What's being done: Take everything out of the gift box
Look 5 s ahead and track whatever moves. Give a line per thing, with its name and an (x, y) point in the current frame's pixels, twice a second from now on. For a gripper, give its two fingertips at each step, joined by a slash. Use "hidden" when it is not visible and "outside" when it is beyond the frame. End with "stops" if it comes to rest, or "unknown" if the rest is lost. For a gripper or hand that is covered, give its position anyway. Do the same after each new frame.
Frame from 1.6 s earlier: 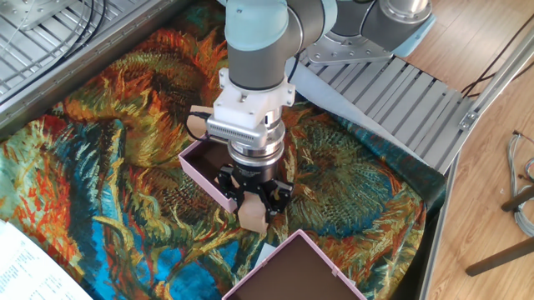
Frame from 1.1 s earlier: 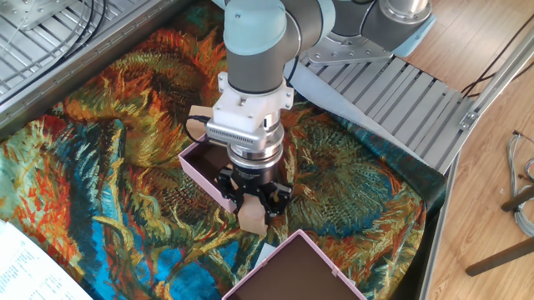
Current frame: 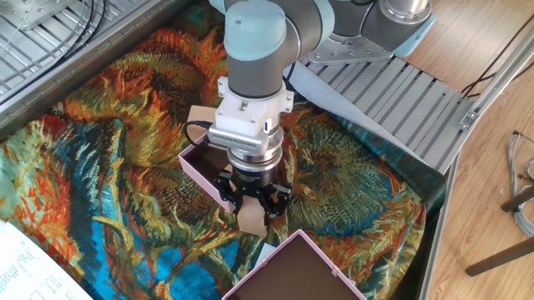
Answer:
wooden cube: (229, 182) (227, 182) (225, 181) (225, 181) (225, 181) (225, 181) (225, 181) (224, 181) (221, 185) (221, 190) (219, 190)
gripper: (274, 221)/(236, 211) (275, 221)/(233, 210) (271, 217)/(240, 208) (261, 190)/(231, 183) (249, 168)/(218, 162) (240, 154)/(205, 151) (236, 160)/(201, 153) (240, 173)/(204, 164) (235, 189)/(203, 174) (232, 193)/(200, 178) (229, 192)/(198, 179)

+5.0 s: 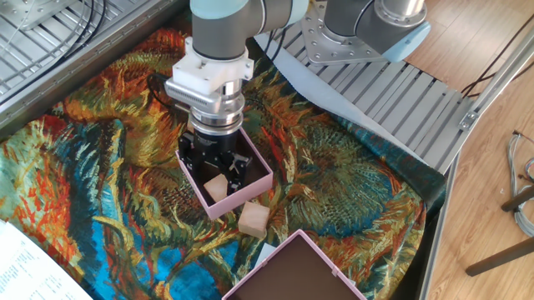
wooden cube: (219, 190) (216, 188) (214, 186) (214, 187) (214, 187) (214, 187) (214, 187) (215, 187) (218, 185) (226, 175) (237, 160)
gripper: (228, 192)/(197, 178) (221, 186)/(189, 174) (226, 178)/(191, 168) (231, 168)/(194, 161) (238, 173)/(198, 166) (232, 179)/(193, 172) (233, 182)/(194, 176) (236, 185)/(202, 181) (232, 188)/(213, 185) (233, 176)/(216, 173) (245, 158)/(225, 155)

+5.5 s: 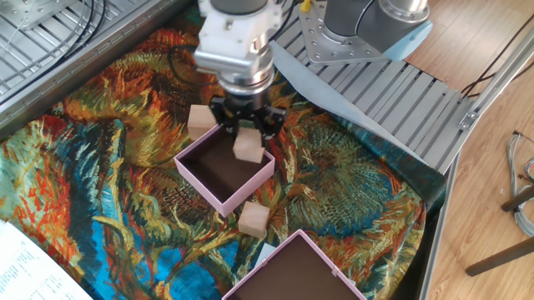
wooden cube: (249, 145) (262, 135) (276, 127) (276, 132) (267, 146) (256, 157) (251, 163) (249, 169) (246, 168) (247, 162) (249, 162)
pink gift box: (224, 166) (224, 166) (224, 166) (223, 167) (217, 170) (206, 176) (201, 178) (199, 179) (193, 181) stops
gripper: (261, 144)/(241, 140) (278, 131)/(259, 127) (289, 123)/(271, 120) (288, 130)/(272, 126) (277, 146)/(262, 143) (264, 158)/(248, 154) (263, 161)/(247, 158) (263, 170)/(243, 165) (266, 170)/(231, 161) (268, 154)/(227, 146) (262, 148)/(230, 143)

